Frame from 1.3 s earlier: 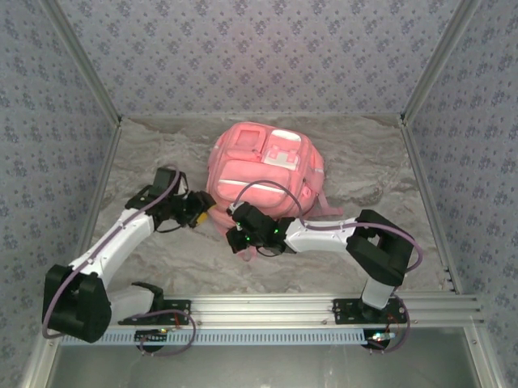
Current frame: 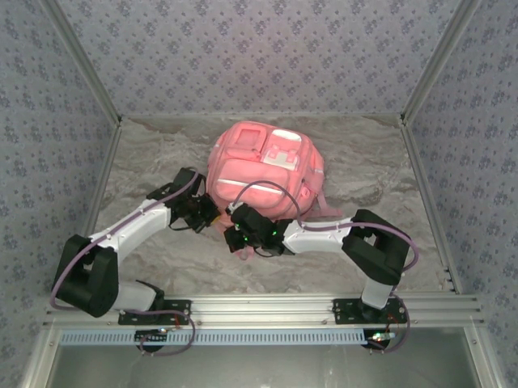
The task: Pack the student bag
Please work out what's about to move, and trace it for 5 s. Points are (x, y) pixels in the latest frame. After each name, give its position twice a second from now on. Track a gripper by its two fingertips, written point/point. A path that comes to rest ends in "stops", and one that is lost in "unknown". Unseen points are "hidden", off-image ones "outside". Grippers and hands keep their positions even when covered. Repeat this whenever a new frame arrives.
pink backpack: (263, 179) (263, 180) (262, 181) (263, 181) (264, 181) (257, 183) (254, 179) stops
robot's left gripper: (217, 217)/(217, 217) (216, 216)/(216, 216) (216, 215)/(216, 215) (216, 215)/(216, 215) (217, 214)/(217, 214) (203, 204)/(203, 204) (185, 196)/(194, 188) (206, 217)/(214, 207) (210, 220)/(217, 212) (214, 214)/(214, 214) (212, 213)/(212, 213)
robot's right gripper: (228, 234)/(228, 234) (236, 236)/(236, 236) (246, 238)/(246, 238) (259, 236)/(259, 236) (267, 235)/(267, 235) (270, 240)/(270, 240) (232, 231)/(232, 231) (228, 228)/(228, 228) (228, 230)/(228, 230) (230, 231)/(230, 231) (239, 233)/(239, 233)

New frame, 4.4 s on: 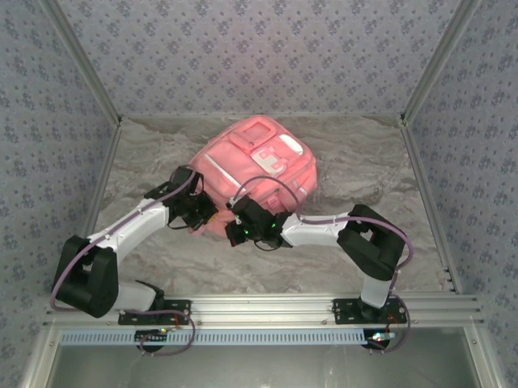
pink backpack: (252, 176) (251, 176) (251, 176) (251, 176) (256, 178) (265, 180) (278, 183) (278, 183) (281, 183) (284, 183) (286, 183)
robot's left gripper: (214, 214)/(214, 214) (213, 214)/(213, 214) (209, 213)/(209, 213) (209, 213)/(209, 213) (209, 213)/(213, 208) (207, 198)/(226, 188) (205, 193)/(225, 182) (229, 193)/(246, 183) (229, 197)/(249, 189) (166, 162)/(196, 164) (144, 194)/(171, 190)
robot's right gripper: (229, 230)/(229, 230) (237, 233)/(237, 233) (254, 232)/(254, 232) (274, 225)/(274, 225) (284, 220)/(284, 220) (313, 210)/(314, 210) (336, 197)/(344, 202) (344, 182)/(358, 189) (342, 183)/(368, 194) (343, 180)/(374, 182) (357, 196)/(386, 203)

